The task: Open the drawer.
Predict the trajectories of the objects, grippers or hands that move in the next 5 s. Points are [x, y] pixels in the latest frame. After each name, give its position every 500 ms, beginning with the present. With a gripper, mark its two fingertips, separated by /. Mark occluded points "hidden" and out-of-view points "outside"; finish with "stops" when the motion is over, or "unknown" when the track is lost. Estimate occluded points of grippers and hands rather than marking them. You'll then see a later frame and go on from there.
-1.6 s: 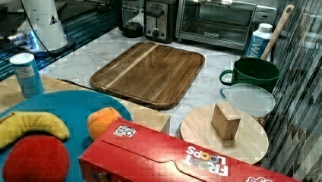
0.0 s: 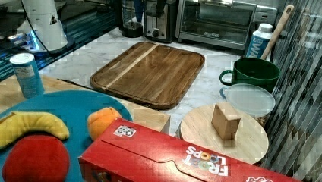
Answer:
wooden drawer with black handle: [76, 128] [76, 128] [76, 128] [76, 128] [76, 128] [76, 128] [76, 128] [86, 119] [95, 110] [104, 101] [111, 96]
robot gripper: [139, 22]/[159, 17] [125, 37]/[146, 31] [116, 52]/[138, 44] [112, 66]/[134, 58] [107, 82]/[129, 73] [101, 97]/[124, 89] [102, 99]/[126, 91] [113, 92]/[135, 83] [125, 85]/[144, 76] [135, 78]/[152, 69] [138, 73]/[155, 64]

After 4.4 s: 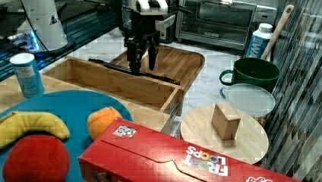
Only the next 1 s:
wooden drawer with black handle: [103, 103] [110, 97] [117, 91]
robot gripper: [135, 79]/[151, 70] [138, 74]/[154, 65] [140, 69]/[157, 61]

